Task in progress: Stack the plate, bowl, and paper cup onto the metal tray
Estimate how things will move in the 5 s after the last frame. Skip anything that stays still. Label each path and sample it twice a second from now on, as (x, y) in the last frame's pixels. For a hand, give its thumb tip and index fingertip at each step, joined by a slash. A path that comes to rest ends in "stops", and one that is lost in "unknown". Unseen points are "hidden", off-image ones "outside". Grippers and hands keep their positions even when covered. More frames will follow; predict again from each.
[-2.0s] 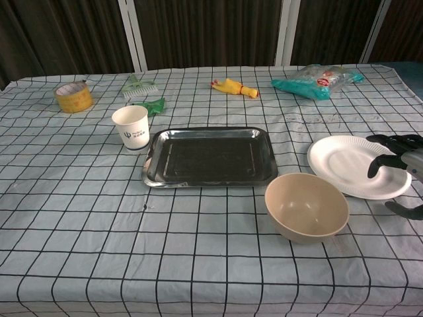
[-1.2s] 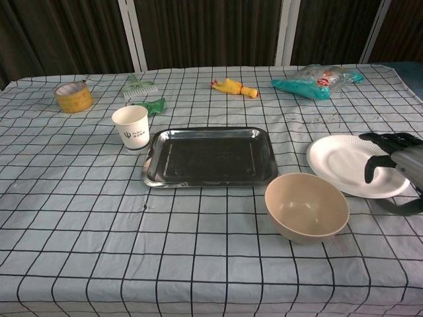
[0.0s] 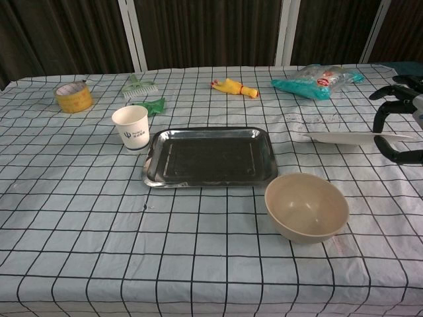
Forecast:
white paper plate: (361, 138) (359, 108) (294, 90) (238, 107) (213, 130) (203, 140) (202, 148) (207, 153) stops
right robot hand: (375, 137)/(377, 133) (375, 98)/(376, 95) (304, 82)/(304, 78) (240, 102)/(240, 98) (212, 129)/(212, 125) (203, 148)/(198, 139) (207, 168)/(180, 130) (215, 179)/(175, 126) (230, 173)/(186, 109) (277, 198)/(225, 124) (326, 236)/(286, 184)

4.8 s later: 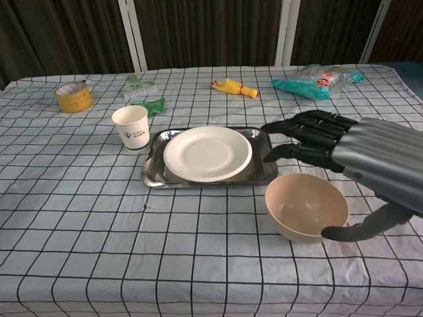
beige bowl: (307, 207) (307, 207) (301, 201) (299, 187) (267, 135) (217, 133) (208, 135) (210, 137) stops
left robot hand: outside outside outside outside outside outside outside outside outside (0, 119)/(24, 78) (58, 122)/(76, 93)
right robot hand: (322, 232)/(264, 160) (333, 242)/(317, 219) (325, 231)/(324, 225) (321, 217)/(321, 211) (284, 162)/(283, 155) (229, 153)/(229, 145) (217, 154)/(217, 147) (219, 149)/(215, 143) (235, 149)/(213, 111) outside outside

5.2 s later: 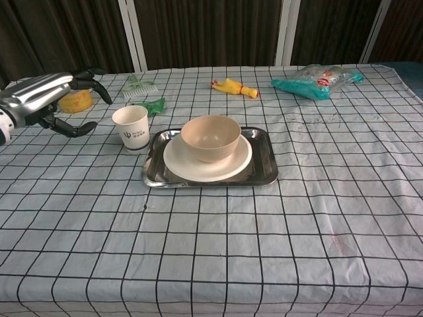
white paper cup with logo: (132, 127) (132, 127) (132, 113) (142, 97) (159, 92) (182, 113) (202, 124) (206, 129) (210, 130) stops
left robot hand: (96, 124)/(110, 103) (119, 130)/(128, 115) (125, 127)/(125, 119) (135, 117)/(132, 112) (143, 107)/(141, 100) (170, 119)/(170, 112) (189, 121)/(189, 117) (195, 121)/(195, 117) (194, 114)/(197, 101) (176, 109)/(190, 63) outside

